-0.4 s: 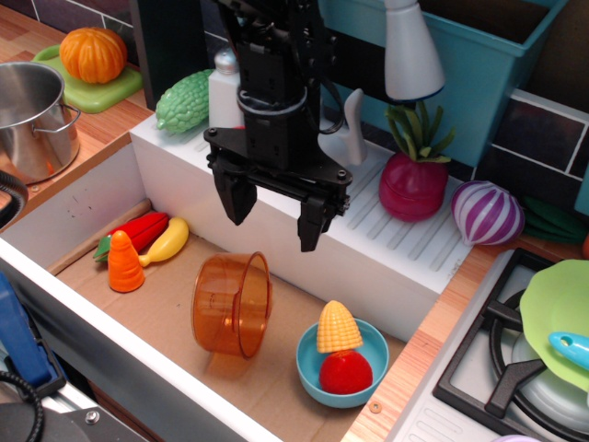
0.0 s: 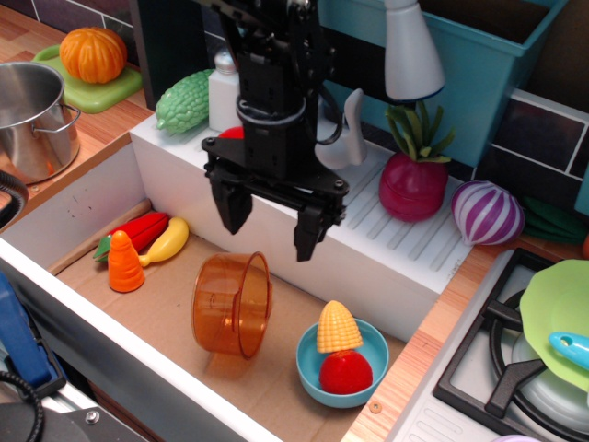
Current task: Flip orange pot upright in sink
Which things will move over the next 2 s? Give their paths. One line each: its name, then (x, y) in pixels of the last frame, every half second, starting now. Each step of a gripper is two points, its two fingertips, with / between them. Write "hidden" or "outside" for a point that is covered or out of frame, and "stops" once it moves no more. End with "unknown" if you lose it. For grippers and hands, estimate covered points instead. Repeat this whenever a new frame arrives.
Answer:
black robot gripper: (233, 232)/(303, 260) (244, 241)/(308, 280) (242, 265)/(301, 309) (209, 269)/(249, 302) (176, 274)/(197, 294)

